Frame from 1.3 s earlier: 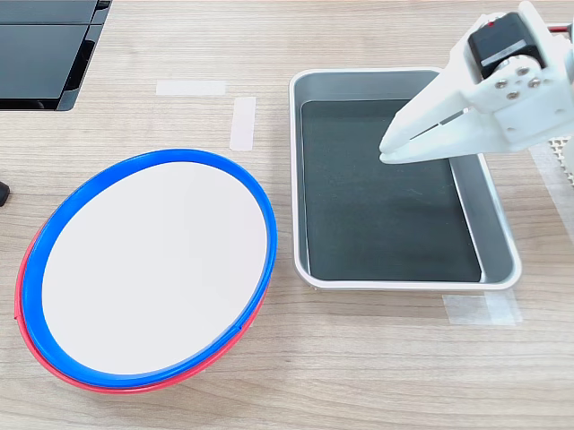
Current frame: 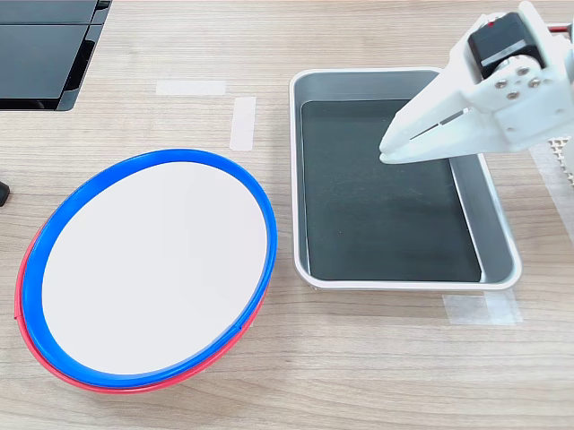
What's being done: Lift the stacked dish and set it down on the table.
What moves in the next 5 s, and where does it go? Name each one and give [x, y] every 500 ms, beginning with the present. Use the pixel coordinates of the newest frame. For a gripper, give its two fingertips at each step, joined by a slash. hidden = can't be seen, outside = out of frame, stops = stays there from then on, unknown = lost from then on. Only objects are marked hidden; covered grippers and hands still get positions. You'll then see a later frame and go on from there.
white bowl with blue rim: [150, 269] [150, 269] [150, 269] [149, 268] [141, 267] [127, 266] [120, 262] [97, 185] [117, 33] [159, 40] [168, 79]
white robot gripper: [381, 149]/[381, 159] [360, 142]/[377, 151] [307, 159]/[339, 163] [237, 204]/[279, 201] [221, 223]/[260, 221] [208, 222]/[240, 225] [204, 218]/[229, 226] [203, 132]/[228, 163] [200, 22]/[223, 47] [226, 27]/[239, 58] [232, 63]/[243, 96]

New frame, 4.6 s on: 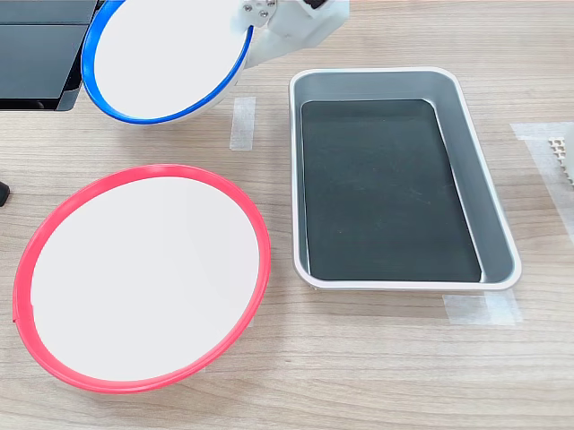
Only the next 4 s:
white bowl with blue rim: [168, 50] [168, 86] [181, 90] [185, 92] stops
white robot gripper: [232, 33]/[244, 67] [232, 71]/[243, 103] [242, 90]/[260, 116] [260, 68]/[280, 82] [303, 71]/[309, 82] [354, 111]/[353, 123] [375, 136]/[375, 147] [378, 142]/[378, 152] [380, 147]/[381, 157]

